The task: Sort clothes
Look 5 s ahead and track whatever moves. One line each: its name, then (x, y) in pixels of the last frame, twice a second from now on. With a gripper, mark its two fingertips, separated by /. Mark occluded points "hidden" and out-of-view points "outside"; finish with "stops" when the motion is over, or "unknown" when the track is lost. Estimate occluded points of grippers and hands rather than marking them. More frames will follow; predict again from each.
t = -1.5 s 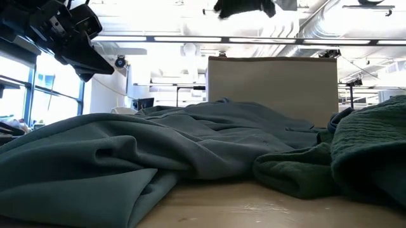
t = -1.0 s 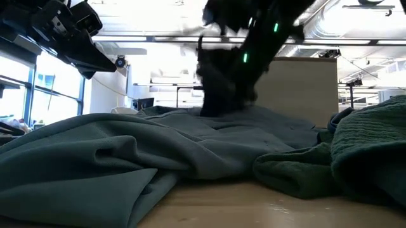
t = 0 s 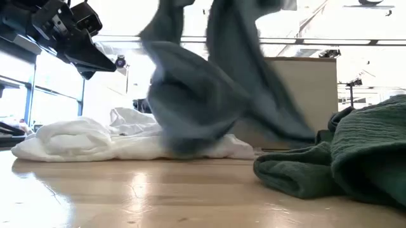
grey-blue garment: (219, 79) (235, 85) (251, 91) (260, 95) (260, 95) (252, 99) (241, 99) (229, 97) (219, 96) (219, 96) (219, 90)
robot's left gripper: (114, 69)/(114, 68) (115, 67)/(114, 66) (115, 64)/(115, 64) (116, 64)/(116, 64) (116, 64)/(116, 64) (117, 61)/(117, 61) (118, 61)/(118, 60) (118, 61)/(117, 61) (117, 62)/(116, 62) (115, 66)/(115, 65) (116, 63)/(116, 62)
robot's right gripper: outside outside (250, 130)/(252, 130) (251, 67)/(259, 69) (297, 73)/(309, 75) (277, 159)/(296, 162) (228, 42)/(228, 42) (230, 87)/(230, 87) (237, 107)/(240, 108) (234, 48)/(237, 50) (213, 129)/(218, 133)

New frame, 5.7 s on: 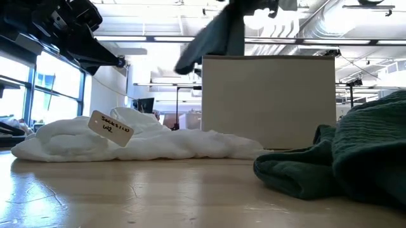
grey-blue garment: (223, 44) hidden hidden (254, 54) (252, 52) hidden hidden hidden hidden hidden hidden
dark green garment: (349, 153) (349, 153) (349, 153) (349, 153) (349, 153) (349, 153) (349, 153) (346, 161) (298, 104) (247, 38) (257, 63)
robot's right gripper: (229, 23)/(231, 24) (278, 117)/(278, 117) (284, 82)/(284, 82) (236, 110)/(236, 110) (243, 79)/(243, 79) (259, 13)/(259, 13) (360, 111)/(374, 122) (348, 214)/(354, 212) (263, 64)/(264, 65) outside (247, 105)/(247, 105)

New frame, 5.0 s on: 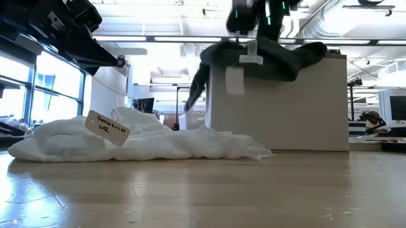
dark green garment: (257, 63) (257, 63) (257, 63) (265, 59) (278, 53) (281, 59) (278, 66) (277, 70) (278, 66) (279, 63) (278, 63)
beige fabric bin: (277, 101) (277, 101) (278, 101) (278, 101) (278, 101) (276, 103) (270, 106) (267, 107) (269, 106) stops
robot's right gripper: (247, 105)/(247, 105) (239, 86)/(247, 88) (230, 17)/(237, 21) (228, 92)/(235, 94) (255, 120)/(263, 121) (235, 45)/(240, 50) (249, 113)/(256, 115) (237, 79)/(243, 82) (253, 133)/(260, 134) (253, 72)/(260, 73) (268, 35)/(273, 45)

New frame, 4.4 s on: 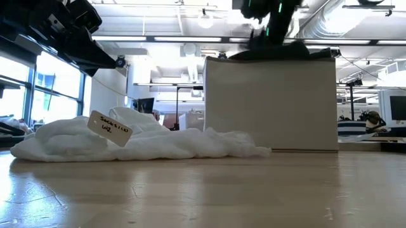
dark green garment: (279, 63) (279, 63) (278, 62) hidden hidden (274, 67) (273, 65) (271, 68) hidden hidden hidden
robot's right gripper: (252, 91)/(259, 92) (250, 26)/(253, 37) (288, 66)/(295, 67) (259, 84)/(265, 86) (251, 111)/(258, 112) (248, 52)/(254, 54) (249, 123)/(256, 125) (255, 86)/(262, 88) (246, 85)/(252, 89) (259, 128)/(266, 131) (254, 81)/(261, 83)

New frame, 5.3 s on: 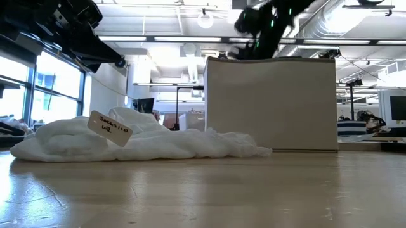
white socks with tag: (75, 136) (75, 136) (75, 136) (75, 136) (75, 136) (81, 131) (90, 123) (93, 109) (103, 108) (149, 126) (214, 141)
robot's left gripper: (119, 59)/(119, 59) (119, 60)/(119, 59) (120, 68)/(120, 68) (113, 82)/(113, 81) (107, 99)/(102, 94) (85, 108)/(74, 104) (106, 101)/(106, 101) (105, 69)/(104, 69) (107, 71)/(107, 71) (100, 90)/(93, 88) (88, 141)/(83, 143)
robot's right gripper: (237, 99)/(243, 102) (240, 120)/(247, 121) (233, 78)/(240, 79) (240, 121)/(246, 119) (195, 30)/(201, 30) (148, 33)/(155, 40) (138, 39)/(147, 47) (111, 103)/(124, 109) (120, 128)/(121, 128) (165, 138)/(165, 138) (204, 167)/(204, 167)

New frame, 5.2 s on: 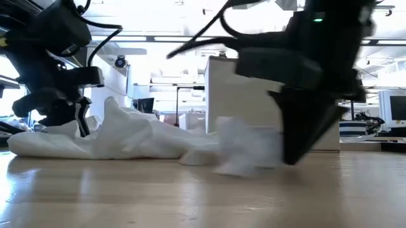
white socks with tag: (240, 147) (245, 146) (240, 120) (221, 55) (206, 3) hidden hidden hidden hidden hidden hidden
white garment: (132, 137) (134, 137) (135, 138) (138, 138) (140, 138) (140, 138) (140, 138) (140, 138) (132, 128) (130, 117) (133, 111)
robot's left gripper: (83, 146)/(79, 148) (88, 143)/(85, 144) (88, 143)/(85, 144) (90, 135)/(86, 134) (95, 131)/(92, 130) (95, 131)/(92, 130) (95, 131)/(92, 130) (96, 130)/(92, 130) (107, 106)/(106, 106) (132, 38)/(131, 37) (132, 37)/(131, 37)
robot's right gripper: (259, 187)/(259, 187) (278, 145)/(282, 146) (209, 193)/(227, 189) (209, 62)/(209, 63) outside (244, 96)/(247, 95) (245, 78)/(253, 77) (207, 20)/(217, 23) (164, 51)/(178, 63) (146, 32)/(158, 45) (139, 69)/(150, 76)

